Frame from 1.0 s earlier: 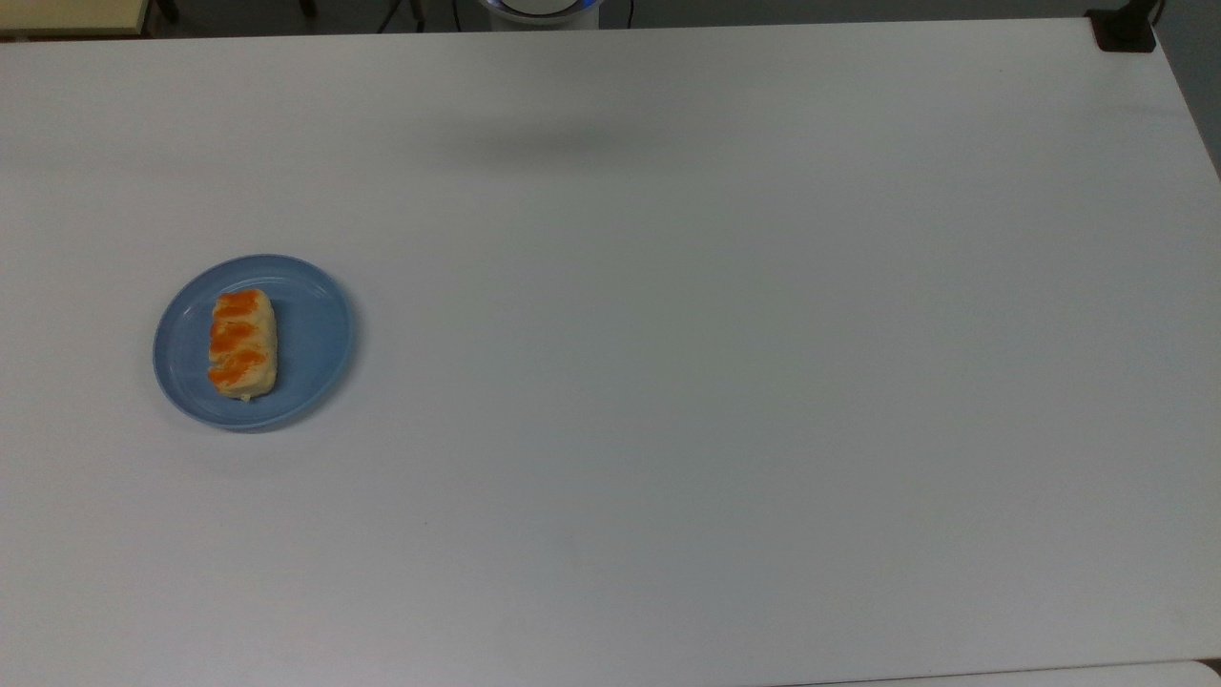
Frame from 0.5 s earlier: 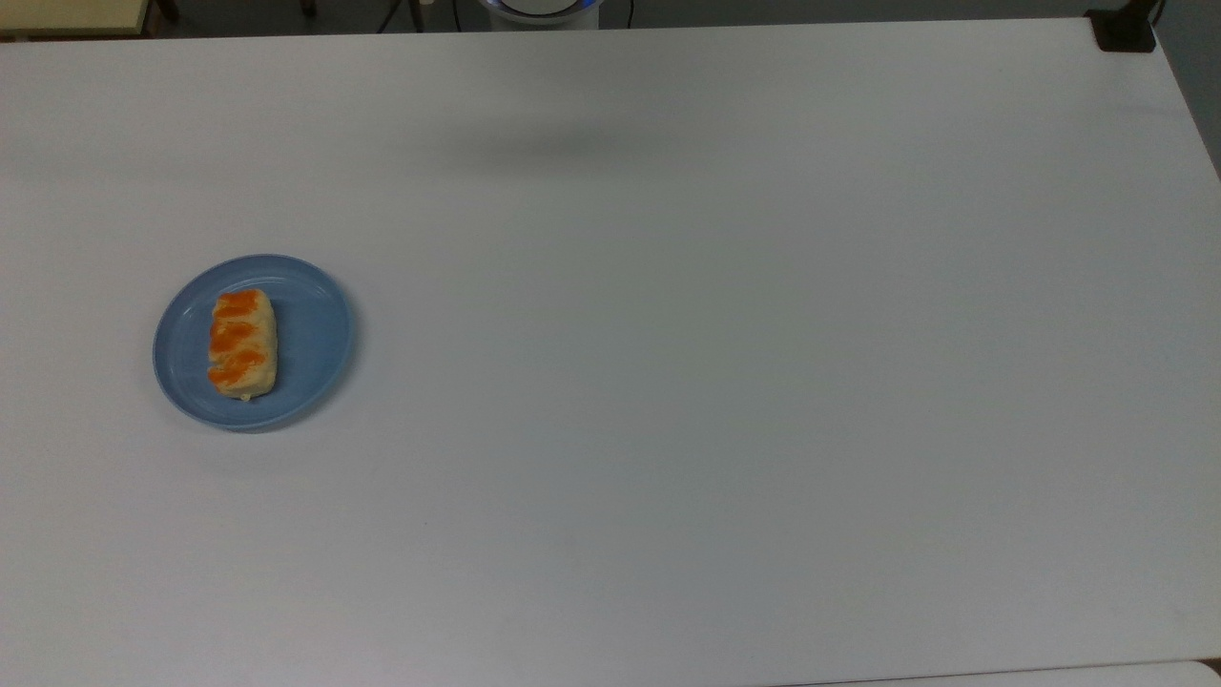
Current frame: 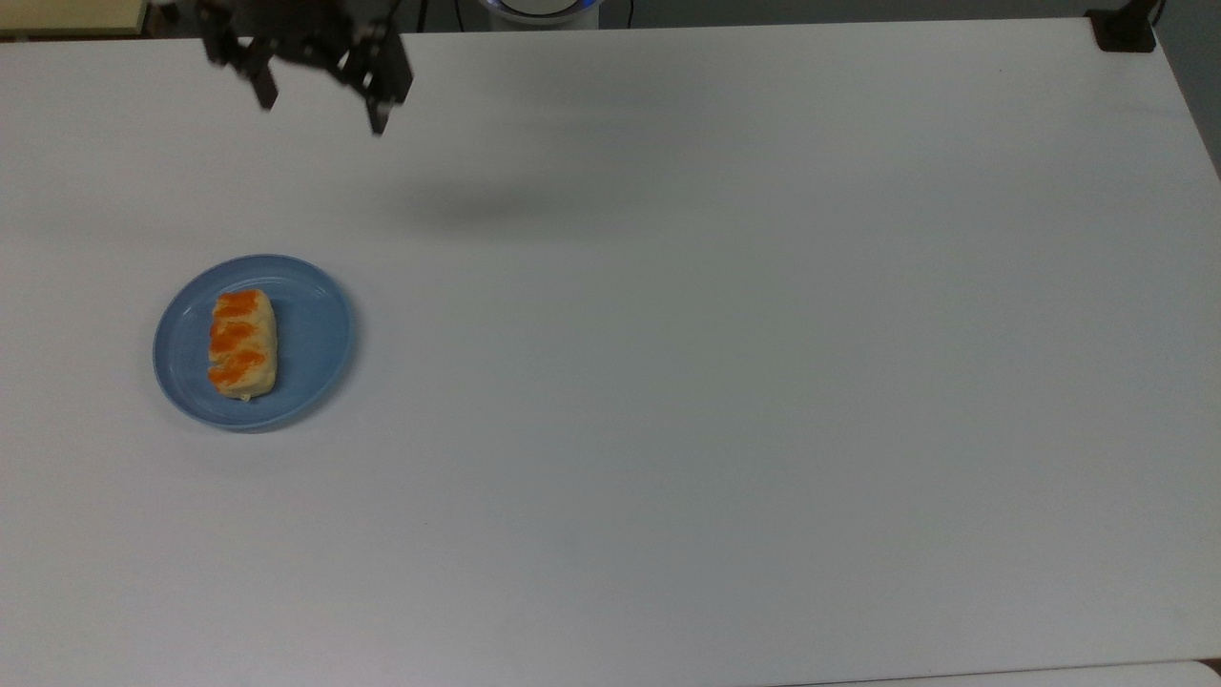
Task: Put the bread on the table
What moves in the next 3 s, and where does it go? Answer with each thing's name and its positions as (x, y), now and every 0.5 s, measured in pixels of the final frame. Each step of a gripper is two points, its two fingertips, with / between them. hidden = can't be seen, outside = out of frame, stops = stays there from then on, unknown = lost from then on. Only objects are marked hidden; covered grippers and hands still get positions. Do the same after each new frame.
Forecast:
golden bread pastry: (242, 343) (242, 343) (242, 343) (241, 295) (416, 172) (504, 188) (536, 212)
black robot gripper: (267, 109)/(378, 134) (208, 270)/(309, 289) (206, 328)/(284, 341) (213, 282)/(275, 292) (386, 164)/(443, 164) (463, 176)/(532, 178) (481, 195)/(567, 200)

